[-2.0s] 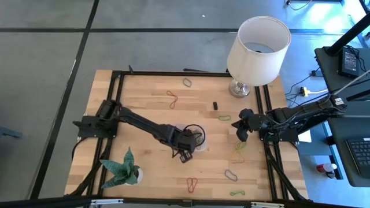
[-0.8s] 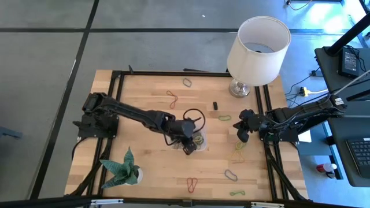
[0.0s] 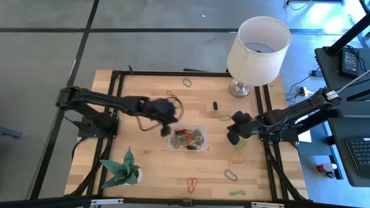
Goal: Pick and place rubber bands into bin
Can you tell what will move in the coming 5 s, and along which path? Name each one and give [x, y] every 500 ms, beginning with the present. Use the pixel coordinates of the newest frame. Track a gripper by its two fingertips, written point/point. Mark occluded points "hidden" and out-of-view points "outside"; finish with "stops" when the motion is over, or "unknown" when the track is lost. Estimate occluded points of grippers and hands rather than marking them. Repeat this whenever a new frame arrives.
yellow rubber band: [239, 151] [239, 151] hidden hidden hidden hidden hidden hidden [188, 136] stops
robot's left gripper: [179, 122]/[179, 122] [158, 118]/[158, 118] [156, 121]/[156, 121] stops
robot's right gripper: [227, 129]/[227, 129] [242, 134]/[244, 134] [243, 137]/[246, 137] [238, 133]/[238, 133] [211, 125]/[211, 125] [187, 132]/[187, 132] [182, 133]/[183, 132] [186, 132]/[189, 129] [213, 132]/[214, 131] [229, 121]/[230, 120] [228, 115]/[230, 113]

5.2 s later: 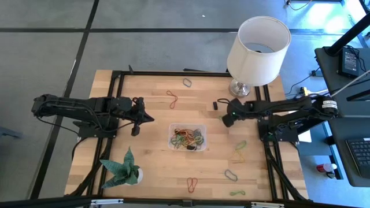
green rubber band: [224, 118] [224, 117] [224, 117] hidden [182, 133] hidden hidden hidden [194, 135] stops
robot's left gripper: [154, 120]/[154, 120] [154, 118]/[154, 119] [154, 119]/[154, 119] [154, 119]/[154, 119] [154, 119]/[154, 119] [154, 119]/[154, 119] [154, 119]/[154, 119] [155, 117]/[155, 117] [163, 116]/[163, 118] [176, 97]/[179, 100] [175, 99]/[178, 101]
robot's right gripper: [228, 115]/[232, 113] [230, 117]/[232, 115] [231, 117]/[231, 117] [207, 120]/[207, 120] [192, 133]/[192, 133] [199, 131]/[201, 130] [196, 132]/[201, 128] [202, 140]/[207, 136] [223, 144]/[224, 143] [229, 133]/[229, 132] [228, 129]/[228, 129]

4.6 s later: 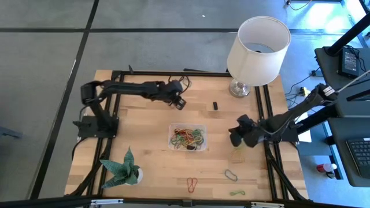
red rubber band: [172, 99] [172, 99] [172, 99] hidden hidden [187, 137] [188, 137] [187, 136] hidden hidden [183, 136]
robot's left gripper: [176, 96]/[180, 99] [174, 99]/[178, 101] [173, 101]/[177, 104] [170, 105]/[170, 105] [175, 116]/[175, 116] [184, 143]/[184, 143] [185, 140]/[185, 140] [182, 134]/[183, 135] [180, 134]/[183, 136] [181, 136]/[181, 136] [168, 130]/[168, 130]
robot's right gripper: [229, 131]/[229, 131] [228, 128]/[228, 128] [224, 126]/[224, 126] [224, 126]/[224, 126] [224, 126]/[225, 126] [224, 127]/[224, 126] [224, 129]/[225, 128] [224, 129]/[225, 129] [224, 129]/[225, 129] [222, 130]/[222, 130] [223, 138]/[223, 138]

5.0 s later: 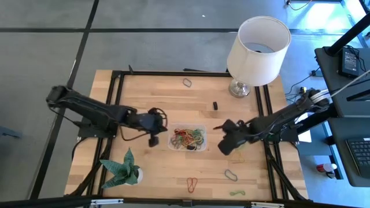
grey rubber band: [231, 175] hidden hidden hidden hidden hidden hidden hidden hidden hidden [186, 139]
robot's left gripper: [168, 130]/[168, 130] [157, 126]/[157, 126] [155, 121]/[155, 121] [155, 121]/[154, 121] [152, 122]/[152, 122] [151, 121]/[151, 121] [151, 122]/[151, 122] [151, 122]/[151, 122] [151, 122]/[151, 122] stops
robot's right gripper: [223, 138]/[223, 138] [233, 169]/[234, 167] [230, 173]/[232, 170] [230, 172]/[230, 172] [206, 147]/[206, 147] [189, 136]/[189, 136] [189, 140]/[190, 139] [187, 138]/[190, 134] [211, 144]/[212, 142] [237, 157]/[241, 155] [241, 157]/[246, 154]

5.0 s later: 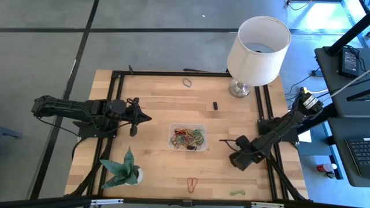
robot's left gripper: [152, 119]/[152, 119] [152, 119]/[152, 119] [152, 119]/[152, 119] [152, 119]/[152, 119] [152, 119]/[152, 119] [152, 119]/[152, 119] [152, 118]/[152, 118] [164, 109]/[164, 109] [187, 93]/[188, 96] [190, 82]/[195, 86] [185, 78]/[191, 81]
robot's right gripper: [241, 157]/[246, 154] [243, 156]/[244, 155] [229, 154]/[229, 154] [208, 137]/[208, 137] [190, 132]/[190, 132] [191, 133]/[192, 132] [193, 134]/[196, 130] [215, 133]/[216, 132] [229, 128]/[230, 127] [231, 127]/[232, 126] [232, 127]/[233, 126]

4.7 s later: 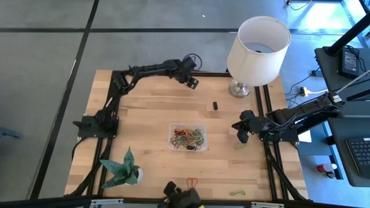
grey rubber band: hidden hidden [187, 83] [187, 83] [187, 83] [187, 83] [182, 85] [181, 85] [181, 86] [180, 86] [183, 97]
robot's left gripper: [186, 80]/[192, 84] [182, 75]/[188, 78] [180, 82]/[185, 84] [178, 88]/[179, 88] [190, 81]/[190, 81] [185, 82]/[185, 82] [179, 87]/[179, 87] [176, 90]/[176, 90] [178, 84]/[180, 85] stops

